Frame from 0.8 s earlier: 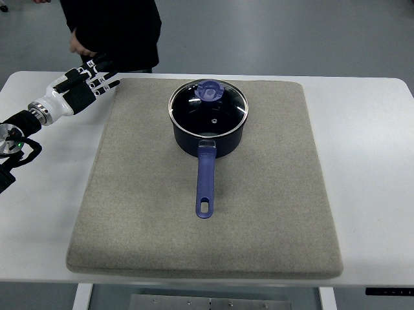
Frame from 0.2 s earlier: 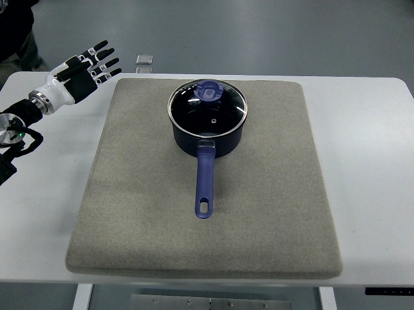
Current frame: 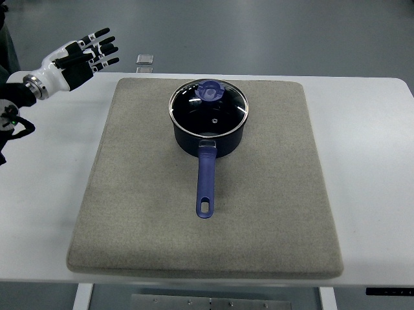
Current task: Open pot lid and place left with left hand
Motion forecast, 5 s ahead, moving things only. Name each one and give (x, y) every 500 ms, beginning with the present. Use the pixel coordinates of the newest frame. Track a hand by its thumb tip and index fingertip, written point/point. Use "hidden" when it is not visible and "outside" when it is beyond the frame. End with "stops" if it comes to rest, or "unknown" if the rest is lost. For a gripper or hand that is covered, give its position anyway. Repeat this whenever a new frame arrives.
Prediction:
glass lid with blue knob: (208, 108) (208, 108) (208, 108) (208, 108) (203, 107) (177, 100) (152, 94) (127, 95) (129, 108) (131, 116) (131, 116)
white and black robot hand: (92, 56)/(109, 30) (138, 83)/(165, 48) (178, 104)/(215, 66) (193, 107)/(232, 77) (188, 106)/(218, 84) (164, 99)/(189, 77) (140, 91)/(160, 70) (119, 91)/(135, 70) (127, 91)/(142, 57) (132, 77)/(140, 38) (127, 49)/(121, 22)

